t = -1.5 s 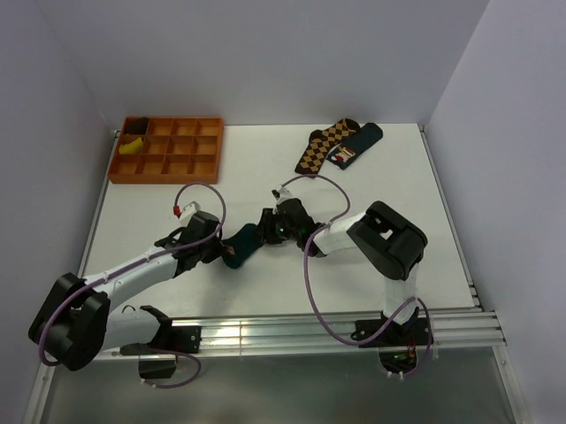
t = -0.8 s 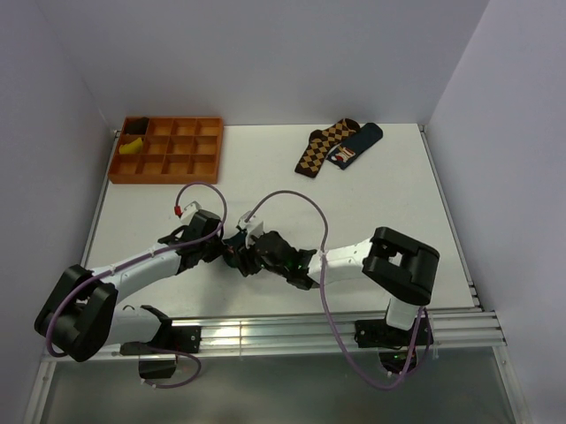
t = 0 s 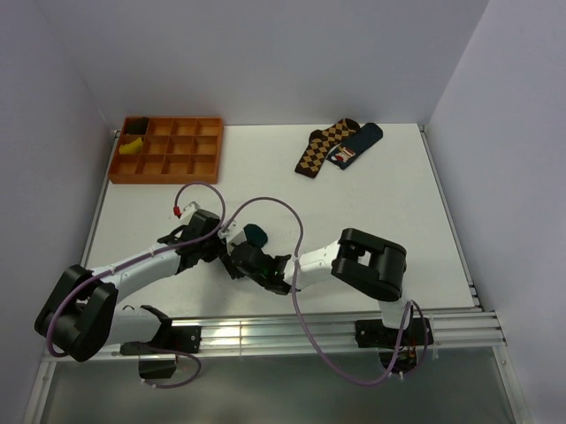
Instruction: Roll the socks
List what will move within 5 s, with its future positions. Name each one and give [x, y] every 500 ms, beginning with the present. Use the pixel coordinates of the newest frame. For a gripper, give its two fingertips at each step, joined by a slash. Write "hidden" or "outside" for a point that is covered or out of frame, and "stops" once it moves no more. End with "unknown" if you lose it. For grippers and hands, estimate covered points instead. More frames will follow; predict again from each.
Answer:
robot's left gripper: [226, 248]/[226, 248] [219, 252]/[227, 245] [214, 256]/[223, 247] [221, 252]/[228, 244] [222, 253]/[229, 243] [224, 253]/[231, 241] [227, 250]/[232, 241] [231, 246]/[234, 243] [235, 245]/[238, 242] stops
robot's right gripper: [224, 262]/[235, 252] [231, 256]/[232, 256] [233, 252]/[235, 251] [238, 253]/[239, 254] [238, 253]/[240, 254] [238, 253]/[240, 254] [239, 253]/[240, 254] [239, 253]/[243, 253] [249, 254]/[259, 249] [242, 258]/[257, 245] [242, 262]/[254, 249]

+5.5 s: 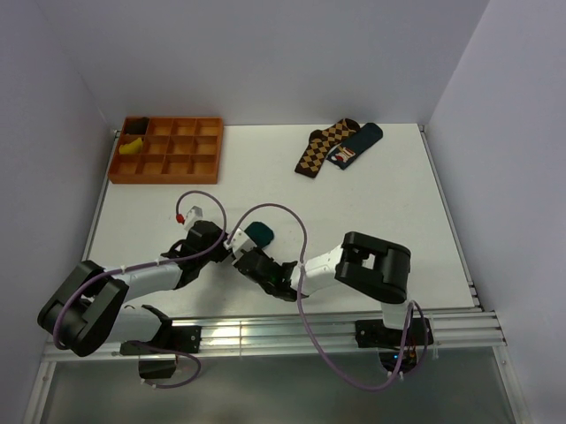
dark green sock: [254, 239] [251, 239] [248, 238] [244, 237] [242, 238] [241, 239] [245, 240] [248, 240] [253, 241] stops
robot's left gripper: [237, 244]/[240, 241] [234, 246]/[242, 237] [229, 248]/[239, 237] [221, 250]/[231, 238] [223, 248]/[232, 235] [223, 247]/[231, 234] [230, 242]/[236, 233] [234, 241]/[237, 236] [239, 240]/[243, 235] stops
robot's right gripper: [247, 256]/[250, 253] [247, 253]/[248, 252] [242, 250]/[243, 249] [242, 249]/[244, 248] [240, 250]/[241, 249] [239, 252]/[241, 251] [241, 252]/[243, 252] [245, 252]/[246, 251] [252, 246]/[262, 241] [252, 253]/[265, 241] [240, 255]/[253, 241]

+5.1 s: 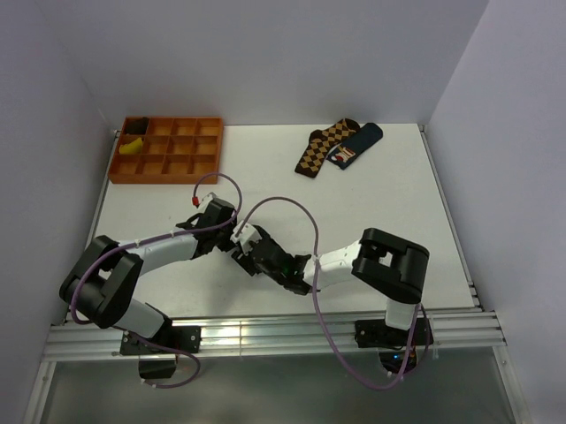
dark green sock: [254, 241] [254, 240] [250, 239] [247, 238] [243, 240] stops
robot's left gripper: [241, 241]/[246, 237] [241, 241]/[247, 237] [235, 245]/[250, 234] [224, 248]/[237, 234] [229, 248]/[241, 235] [227, 247]/[236, 234] [232, 242]/[236, 237] stops
robot's right gripper: [241, 257]/[253, 243] [247, 250]/[249, 248] [248, 245]/[248, 244] [245, 243]/[245, 242] [243, 245]/[243, 245] [242, 249]/[242, 249] [242, 249]/[242, 249] [251, 250]/[261, 244] [244, 254]/[256, 241] [236, 260]/[247, 245] [241, 254]/[246, 249]

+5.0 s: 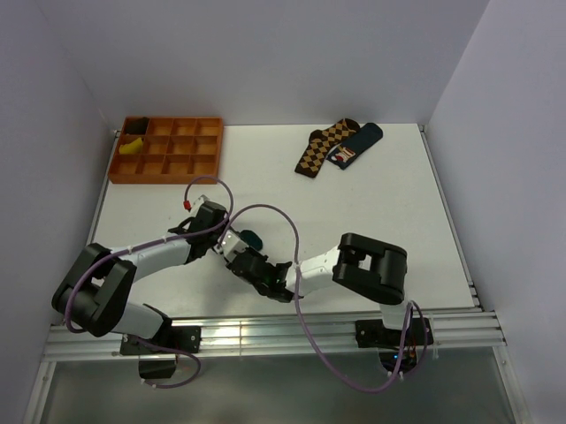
dark green sock: [246, 243] [243, 243] [240, 243] [239, 245] [239, 247] [245, 248] [249, 247] [250, 245] [249, 244] [241, 244] [230, 244]
robot's left gripper: [236, 242]/[241, 238] [226, 237]/[240, 224] [220, 245]/[232, 233] [224, 246]/[235, 234] [227, 245]/[234, 237] [236, 243]/[240, 238] [245, 241]/[249, 237] [245, 242]/[250, 237] [245, 241]/[250, 237] [229, 242]/[243, 229] [214, 247]/[225, 232]
robot's right gripper: [241, 254]/[246, 249] [243, 246]/[247, 243] [239, 245]/[242, 243] [240, 249]/[243, 248] [239, 251]/[242, 250] [245, 250]/[248, 249] [246, 251]/[259, 239] [249, 261]/[259, 247] [254, 254]/[254, 253] [241, 249]/[242, 248] [234, 250]/[236, 248]

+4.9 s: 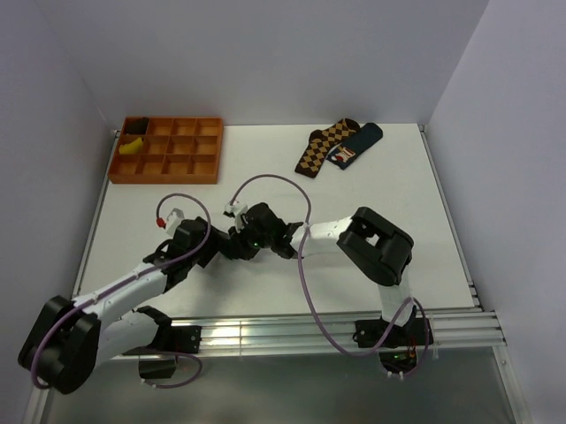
dark green sock: [231, 245] [226, 241] [225, 241] [224, 240] [226, 241] [229, 241] [230, 241] [231, 242] [232, 239] [232, 235] [216, 218]
robot's left gripper: [215, 249]/[227, 235] [215, 251]/[225, 236] [217, 254]/[226, 239] [216, 247]/[225, 232] [219, 245]/[228, 232] [221, 242]/[231, 227] [221, 241]/[232, 228] [222, 243]/[233, 232] [226, 241]/[233, 234] [230, 233]/[238, 227] [213, 203]/[222, 200]
robot's right gripper: [232, 253]/[234, 252] [233, 250]/[235, 248] [233, 250]/[235, 249] [231, 250]/[233, 249] [231, 250]/[233, 249] [231, 249]/[233, 248] [233, 248]/[235, 247] [233, 248]/[235, 247] [236, 247]/[238, 246] [276, 229]/[291, 223] [321, 205]/[346, 199]

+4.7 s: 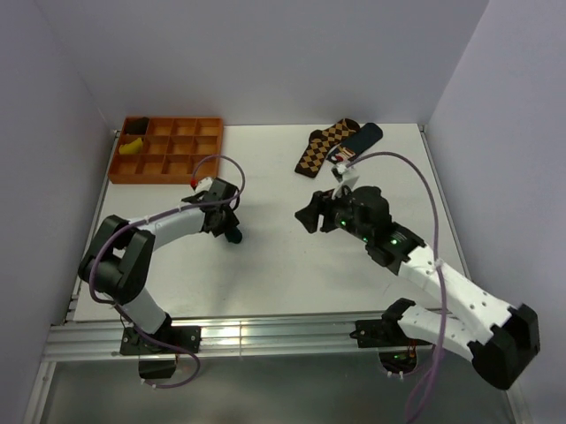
dark green sock: [232, 233] [205, 208] [178, 182] [155, 162] [150, 163] [146, 163] [149, 165] stops
robot's left gripper: [225, 229]/[233, 224] [203, 178]/[213, 177] [166, 153]/[175, 154] [154, 156]/[162, 158] [147, 162]/[154, 165] [145, 156]/[152, 160] [148, 156]/[155, 160] [151, 159]/[157, 164] [151, 164]/[157, 168] stops
robot's right gripper: [296, 213]/[314, 207] [327, 205]/[353, 201] [326, 208]/[353, 202] [318, 209]/[343, 203] [315, 208]/[340, 201] [313, 209]/[338, 201] [311, 210]/[335, 202] [310, 210]/[334, 202] stops

